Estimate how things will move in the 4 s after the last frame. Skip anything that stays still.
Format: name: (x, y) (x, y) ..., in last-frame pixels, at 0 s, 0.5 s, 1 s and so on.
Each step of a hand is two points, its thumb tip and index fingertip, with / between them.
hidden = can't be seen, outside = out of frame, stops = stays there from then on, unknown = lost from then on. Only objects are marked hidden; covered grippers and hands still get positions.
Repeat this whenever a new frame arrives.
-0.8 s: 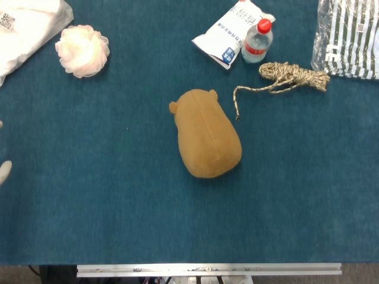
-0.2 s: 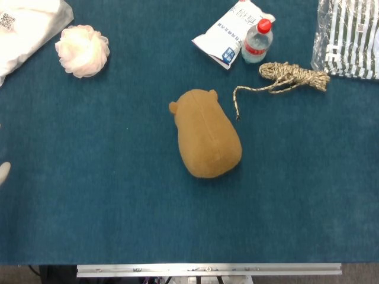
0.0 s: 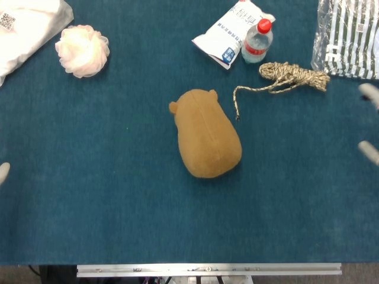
right robot hand: (361, 144)/(361, 88) (281, 178)/(260, 134) (239, 211)/(208, 175) (232, 220)/(199, 185) (232, 209)/(202, 174) (235, 209)/(205, 174) (244, 214)/(212, 179) (298, 177)/(274, 136) outside

